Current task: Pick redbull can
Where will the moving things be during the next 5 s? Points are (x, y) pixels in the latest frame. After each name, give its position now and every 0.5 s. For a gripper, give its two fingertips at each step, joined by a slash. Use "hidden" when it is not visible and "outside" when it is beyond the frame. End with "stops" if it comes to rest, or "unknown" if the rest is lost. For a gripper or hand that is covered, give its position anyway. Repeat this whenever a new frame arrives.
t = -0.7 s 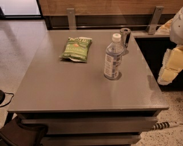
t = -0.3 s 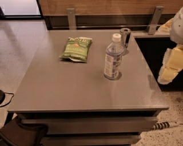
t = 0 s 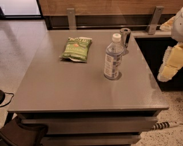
robot gripper: (161, 79)/(160, 28) (155, 70)/(170, 27) (144, 57)/(170, 24) (138, 47)/(165, 19) (135, 43)/(164, 18) (132, 44)/(159, 20) (122, 44)/(146, 28) (119, 45)/(141, 31) (117, 45)/(135, 34) (117, 43)/(128, 35) (118, 40)/(124, 36)

